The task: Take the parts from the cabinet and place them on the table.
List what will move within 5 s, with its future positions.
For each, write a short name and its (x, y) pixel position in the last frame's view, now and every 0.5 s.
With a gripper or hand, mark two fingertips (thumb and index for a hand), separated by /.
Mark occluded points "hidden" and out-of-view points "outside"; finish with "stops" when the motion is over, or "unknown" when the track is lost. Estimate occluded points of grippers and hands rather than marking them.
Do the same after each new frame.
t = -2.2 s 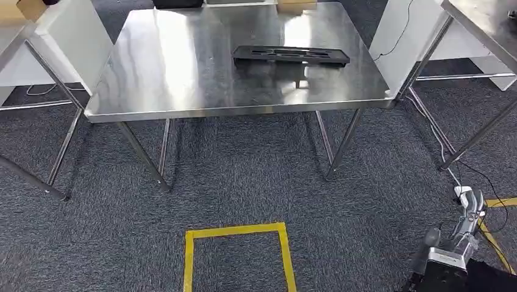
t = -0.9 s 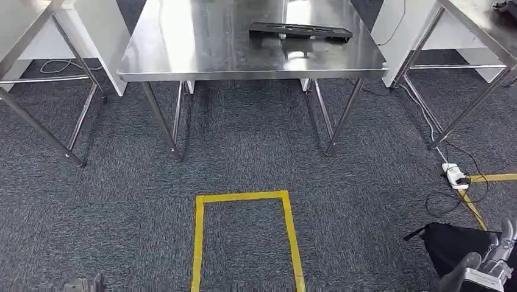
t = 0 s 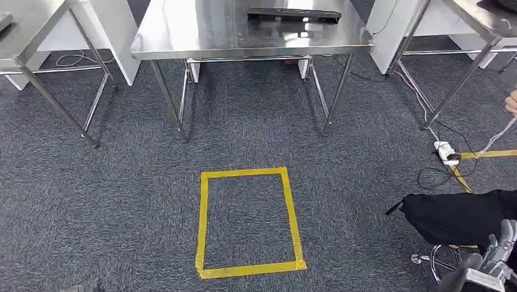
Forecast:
white VR controller with black top: hidden (496, 67) (471, 61) (407, 68) (359, 104) (337, 92) (294, 85) (268, 78) (233, 79) (198, 81) (159, 89)
white VR controller with black top: hidden hidden hidden hidden (510, 231) (468, 188) (422, 161) (391, 139) (357, 124) (324, 111) (289, 104)
right robot hand: (477, 255)/(506, 220) (480, 269)/(509, 236) (490, 279)/(515, 249) outside outside outside outside outside outside outside outside
left robot gripper: (79, 286)/(99, 280) (83, 282)/(99, 277) (90, 273)/(108, 268) (89, 269)/(108, 265) (87, 274)/(104, 273) outside outside outside outside outside outside
human hand on the left: (516, 90)/(511, 94) (506, 52)/(486, 57) (477, 48)/(458, 52) (406, 54)/(397, 64) (351, 98)/(355, 106) (330, 87)/(334, 94) (287, 80)/(292, 85) (261, 74)/(266, 81) (226, 76)/(231, 82) (190, 78)/(196, 84) (151, 86)/(158, 92)
human hand on the right: outside outside outside outside outside (473, 195)/(481, 194) (427, 166)/(434, 165) (396, 144)/(402, 141) (362, 128)/(367, 125) (328, 114)/(332, 112) (294, 107)/(297, 104)

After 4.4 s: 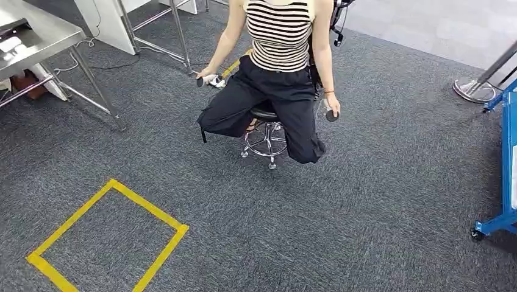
white VR controller with black top: (205, 80) (167, 87) (129, 98) (88, 115) (47, 135) (26, 148) hidden hidden hidden hidden hidden
white VR controller with black top: (330, 112) (296, 106) (262, 101) (227, 100) (195, 104) (160, 111) (119, 126) (80, 146) (41, 166) (18, 178) hidden
human hand on the left: (198, 77)/(204, 82) (159, 85)/(165, 90) (120, 96)/(128, 101) (78, 113)/(88, 117) (36, 135)/(48, 137) (14, 149)/(27, 151) outside outside outside outside outside
human hand on the right: (335, 115)/(339, 113) (301, 108)/(304, 106) (266, 103)/(269, 100) (232, 101)/(235, 98) (200, 104)/(203, 100) (165, 111)/(167, 107) (125, 125)/(128, 121) (87, 145)/(89, 140) (49, 165)/(51, 159) (26, 177)/(27, 170) outside

